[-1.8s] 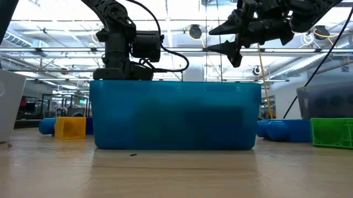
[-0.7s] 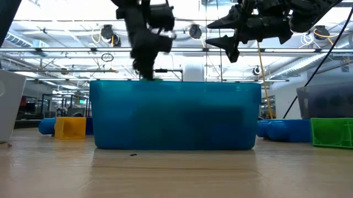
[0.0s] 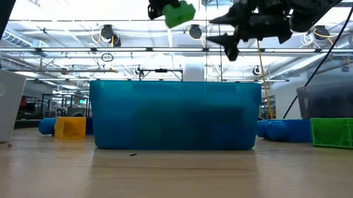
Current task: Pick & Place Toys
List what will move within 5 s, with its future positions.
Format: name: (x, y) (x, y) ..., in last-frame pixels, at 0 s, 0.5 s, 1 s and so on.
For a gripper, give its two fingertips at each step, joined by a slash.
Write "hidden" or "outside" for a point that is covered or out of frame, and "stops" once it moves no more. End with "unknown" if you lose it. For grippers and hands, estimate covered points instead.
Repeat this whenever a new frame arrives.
large light green toy block: (179, 14) (186, 3) (162, 35) (146, 63) (134, 80) (142, 95) stops
robot's left gripper: (176, 15)/(177, 9) (184, 2)/outside (161, 34)/(162, 26) (147, 62)/(147, 55) (135, 79)/(133, 74) (140, 76)/(141, 57) (107, 49)/(106, 34) (76, 75)/(84, 73) (55, 106)/(64, 108) (52, 114)/(59, 118) (53, 117)/(61, 122)
robot's right gripper: (209, 22)/(206, 36) outside/(205, 2) outside/(205, 8) outside/(206, 15) outside/(206, 15) (215, 8)/(209, 26) (216, 8)/(210, 26) (216, 9)/(209, 26) (213, 13)/(208, 30) (209, 20)/(206, 34) (208, 21)/(206, 35)

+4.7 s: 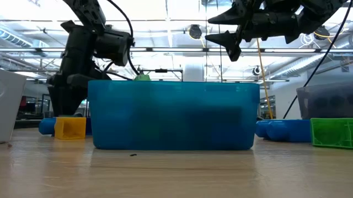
blue toy block: (60, 127) (60, 127) (60, 127) (60, 127) (60, 127) (60, 127) (60, 127) (57, 127) (52, 127) stops
robot's left gripper: (53, 117)/(61, 121) (54, 117)/(62, 121) (46, 117)/(62, 119) (58, 119)/(77, 120) (64, 116)/(86, 116) (62, 117)/(86, 117) (51, 124)/(76, 125) (57, 126)/(83, 125) (54, 135)/(81, 136) (78, 124)/(91, 123) (142, 47)/(149, 39)
robot's right gripper: (208, 21)/(206, 35) (208, 21)/(206, 35) (208, 21)/(206, 35) (209, 21)/(206, 35) (209, 22)/(206, 36) (209, 22)/(206, 36) (209, 22)/(206, 36) (209, 22)/(206, 36) (210, 21)/(207, 36) (211, 22)/(207, 36) outside

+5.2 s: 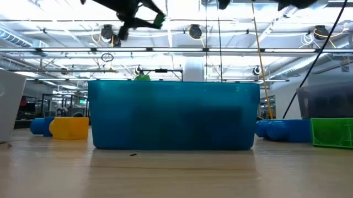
small dark green block: (159, 20) (184, 8) (199, 1) hidden hidden hidden hidden hidden hidden (211, 50) hidden
robot's left gripper: (161, 27)/(165, 17) (188, 14)/(189, 2) outside outside outside outside (199, 1)/outside outside outside outside outside
robot's right gripper: outside outside outside outside/(191, 3) outside outside outside outside outside (188, 19)/(187, 35) (200, 97)/(203, 103)

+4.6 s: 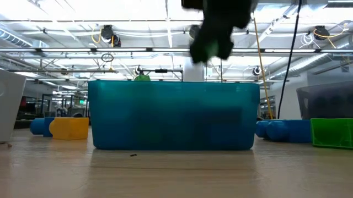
large light green toy block: (142, 95) (147, 96) (152, 96) stops
teal plastic bin: (174, 115) (180, 115) (185, 115) stops
robot's right gripper: (195, 50)/(194, 61) (198, 97)/(201, 103) (185, 76)/(190, 90) outside/(179, 11) outside (262, 66)/(272, 66) (251, 77)/(261, 79) (259, 100)/(273, 100) (251, 112)/(272, 116) (257, 120)/(277, 122) (255, 124)/(275, 127)

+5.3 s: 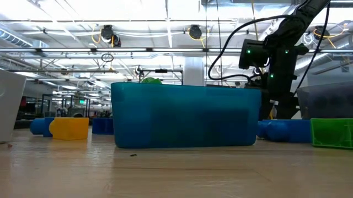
thin grey bar: hidden (219, 80) (207, 19) (208, 4) (208, 2) (208, 3) (206, 2) hidden hidden hidden hidden
robot's left gripper: outside outside outside outside outside (203, 0)/outside outside outside outside outside outside
robot's right gripper: (257, 127)/(274, 129) (212, 75)/(223, 88) (211, 6)/(208, 26) outside/(207, 14) outside/(207, 8) outside/(206, 9) outside/(206, 9) outside/(206, 9) outside/(207, 6) outside/(213, 2) outside/(212, 7)

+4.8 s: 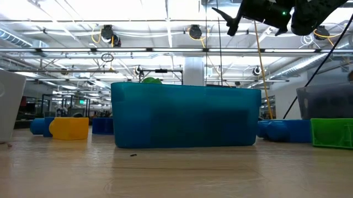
robot's left gripper: outside outside outside outside outside outside (47, 49)/(54, 29) (69, 97)/(68, 93) (63, 111)/(55, 107) (56, 120)/(47, 119) (66, 122)/(61, 121)
robot's right gripper: outside/(213, 4) outside/(211, 6) outside/(211, 7) outside/(210, 11) outside/(209, 13) outside/(209, 13) outside/(209, 13) outside/(209, 13) outside/(208, 19) stops

